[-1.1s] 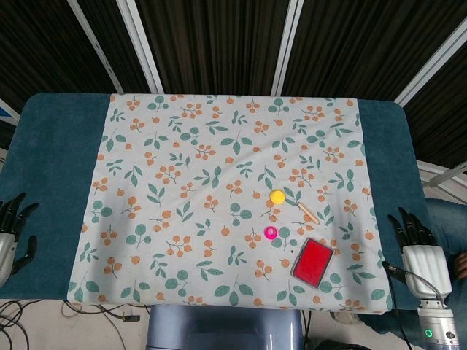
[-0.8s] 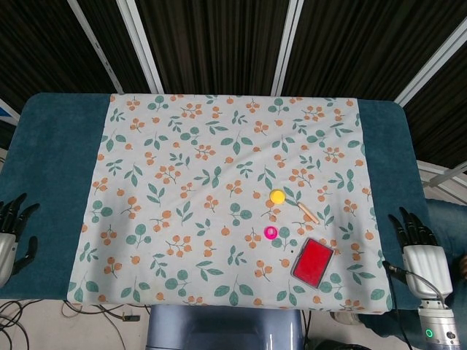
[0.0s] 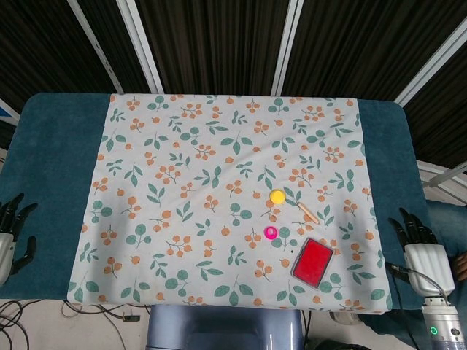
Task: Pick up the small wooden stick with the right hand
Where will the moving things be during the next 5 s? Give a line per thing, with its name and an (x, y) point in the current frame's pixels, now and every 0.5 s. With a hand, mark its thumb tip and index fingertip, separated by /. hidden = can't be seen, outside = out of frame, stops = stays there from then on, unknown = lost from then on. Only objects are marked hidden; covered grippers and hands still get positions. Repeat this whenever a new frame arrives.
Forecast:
small wooden stick: (309, 213) (309, 213) (309, 213) (309, 213) (309, 213) (309, 213) (309, 213) (308, 214) (305, 214) (304, 211) (304, 205)
right robot hand: (386, 263)/(389, 218) (371, 241)/(374, 215) (338, 221)/(339, 203) (317, 217)/(317, 204) (314, 219)/(315, 209) (310, 219)/(313, 210) (309, 219)/(311, 212) (309, 219)/(311, 212) (307, 218)/(308, 212) (306, 214)/(306, 209) (308, 210)/(306, 204)

